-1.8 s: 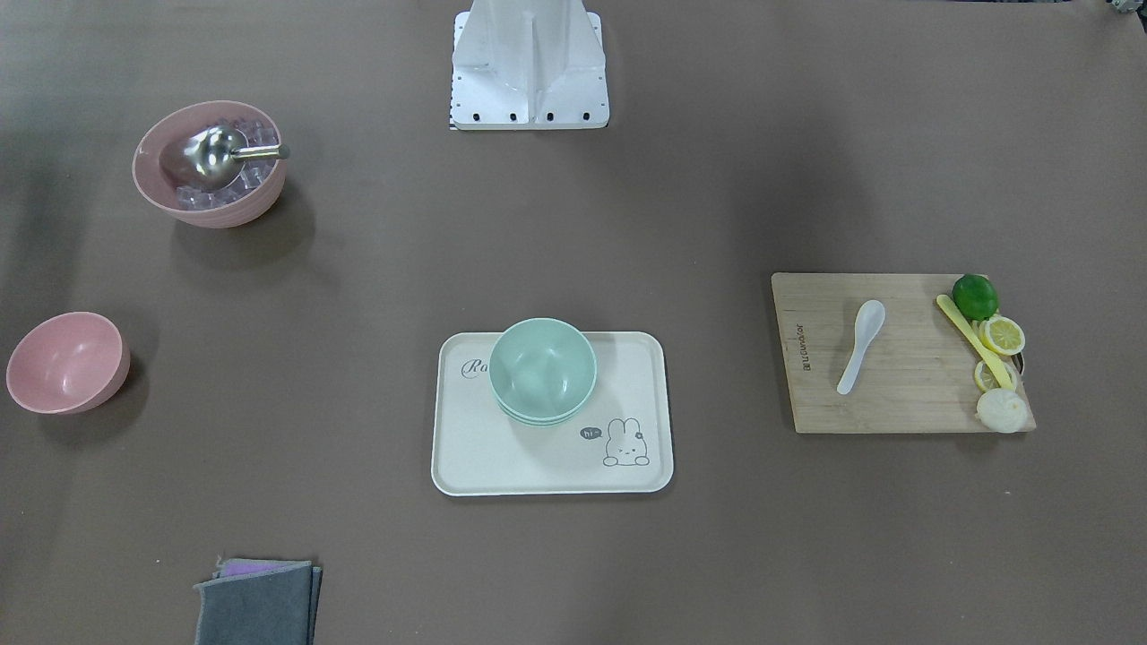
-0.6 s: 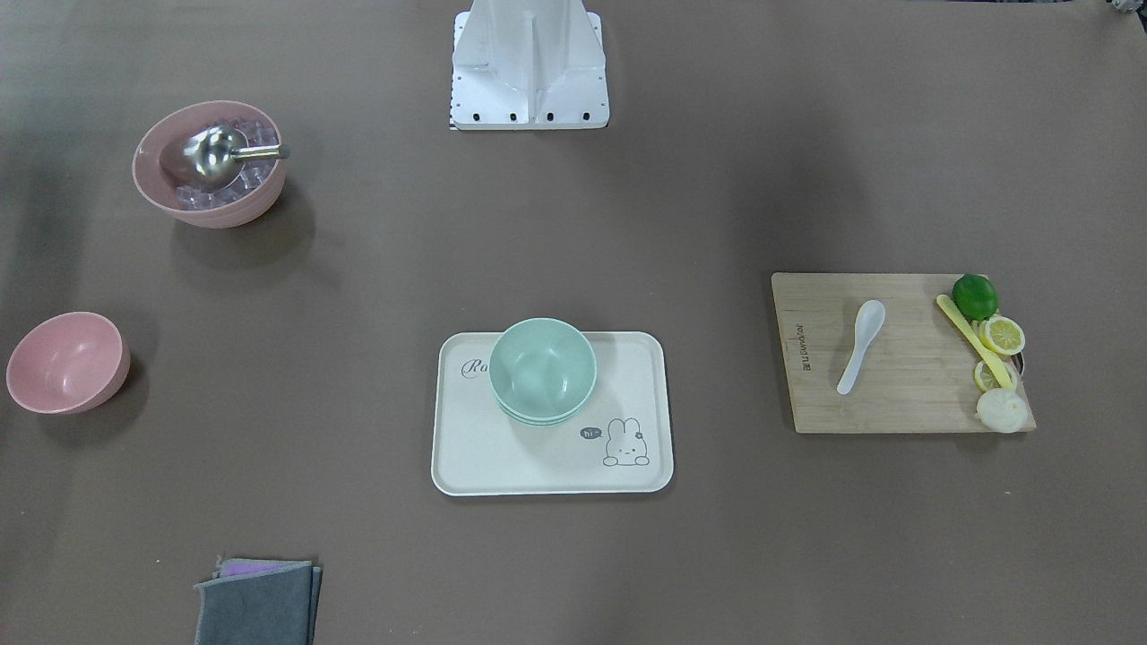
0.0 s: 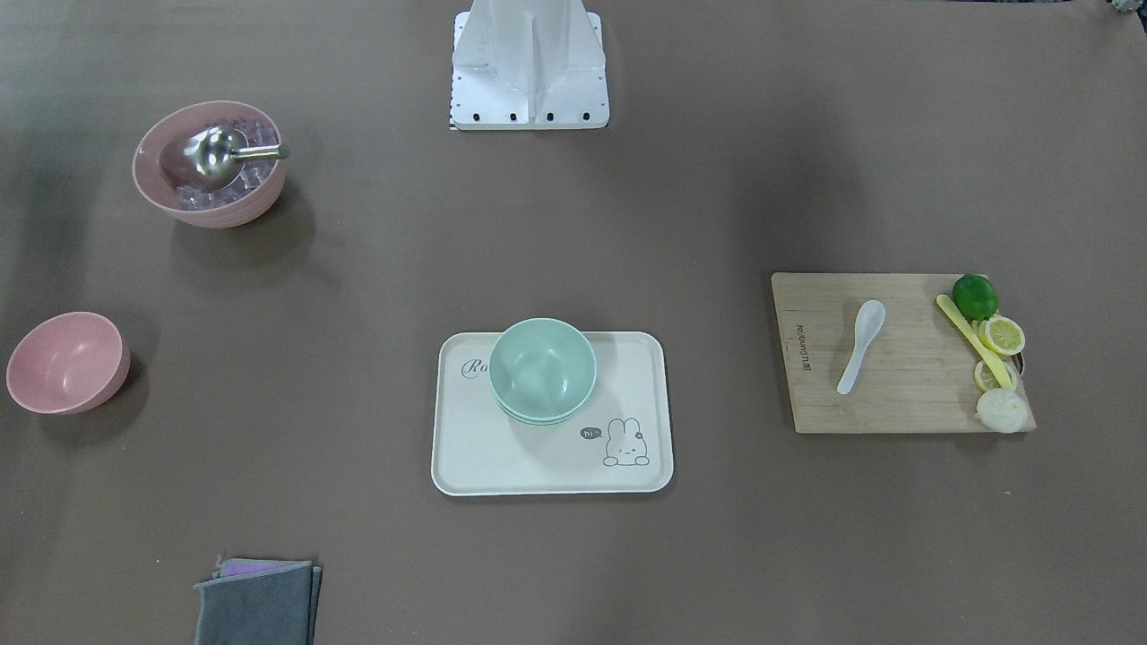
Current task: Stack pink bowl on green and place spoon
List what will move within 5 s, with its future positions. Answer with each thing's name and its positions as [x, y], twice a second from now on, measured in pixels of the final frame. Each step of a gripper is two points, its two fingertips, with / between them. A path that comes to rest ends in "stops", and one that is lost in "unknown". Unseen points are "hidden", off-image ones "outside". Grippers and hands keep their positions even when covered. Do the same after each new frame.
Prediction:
small empty pink bowl: [68, 362] [68, 362] [68, 362] [68, 362] [130, 364] [226, 368] [329, 367] [485, 334] [538, 340] [546, 355] [545, 357]
robot's left gripper: outside outside outside outside outside outside/[1115, 208] [1032, 272]/[967, 267] [986, 303]/[918, 290] [950, 329]/[881, 314] [902, 342]/[842, 326] [881, 363]/[829, 349]
robot's right gripper: outside outside [34, 331]/outside [47, 356]/outside [61, 365]/[34, 367] [105, 380]/[102, 381] [308, 367]/[306, 367] [484, 324]/[481, 324] [501, 329]/[498, 328] [518, 339]/[493, 333] [504, 345]/[442, 329]

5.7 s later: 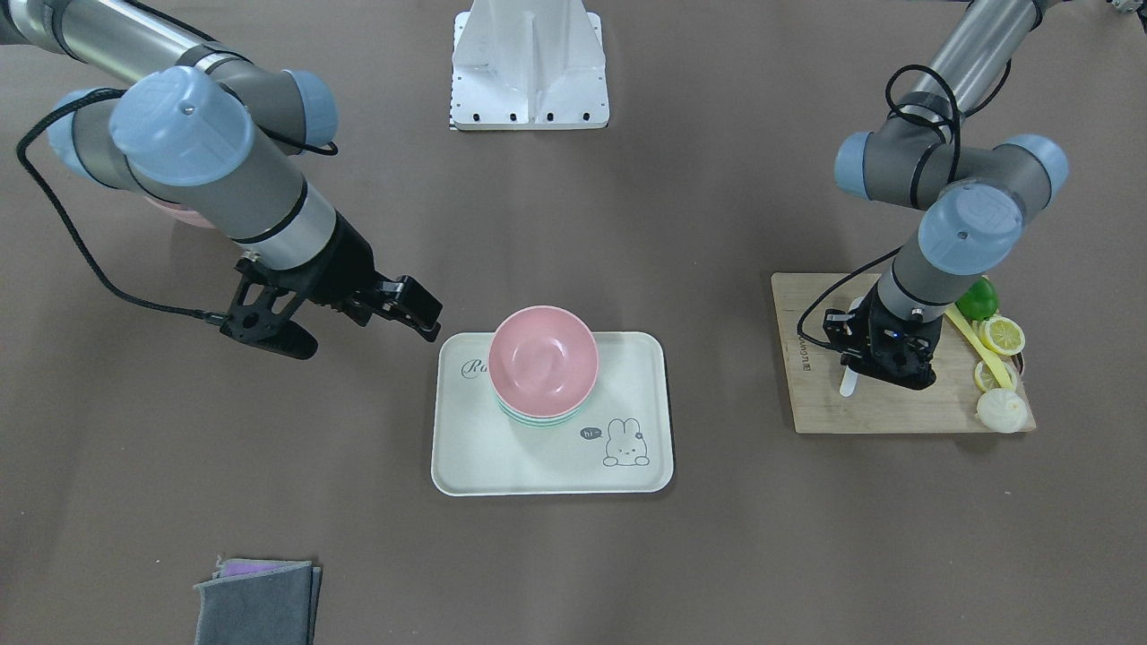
white spoon: [857, 342] [759, 338] [660, 334] [598, 342] [576, 362] [553, 383] [539, 397] stops
robot's left gripper: [863, 367]/[844, 361] [809, 367]/[797, 364] [684, 363]/[672, 361] [556, 345]/[543, 343] [534, 355]/[521, 353] [540, 375]/[527, 373] [633, 380]/[571, 370] [864, 350]/[794, 334] [1100, 298]/[1023, 278] outside outside
robot's right gripper: [436, 338]/[374, 323] [304, 337]/[243, 329] [190, 342]/[125, 342] [151, 348]/[86, 350] [148, 350]/[82, 351] [147, 349]/[81, 351] [127, 352]/[61, 352] [59, 355]/outside outside outside outside

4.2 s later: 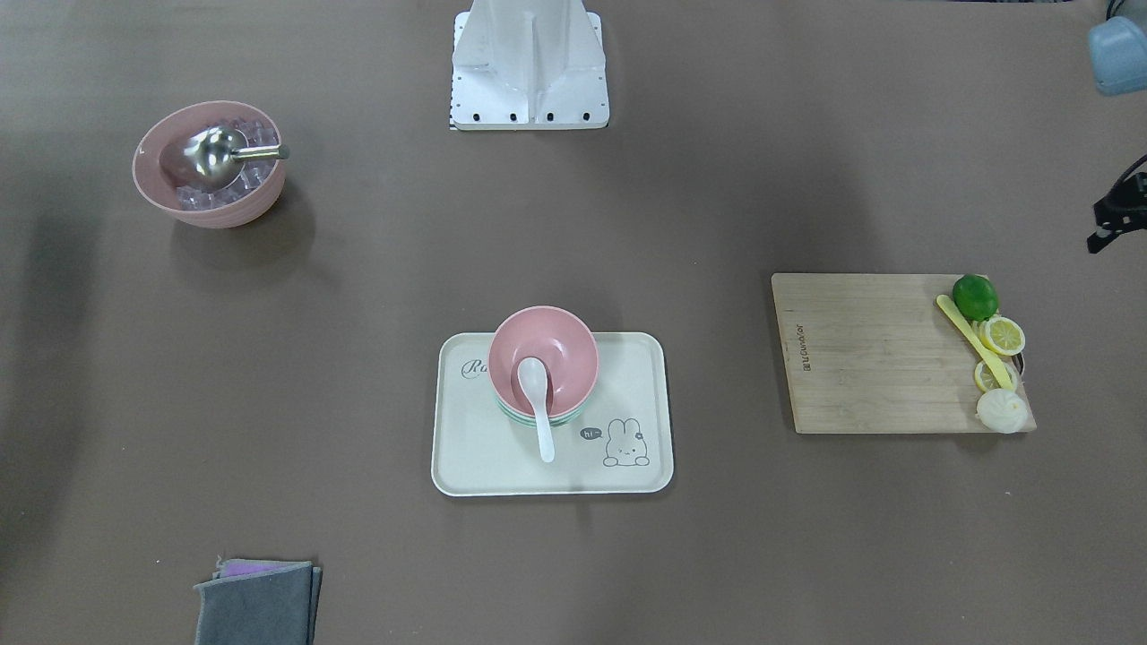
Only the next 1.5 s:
robot's left gripper: outside/[1091, 252] outside stops

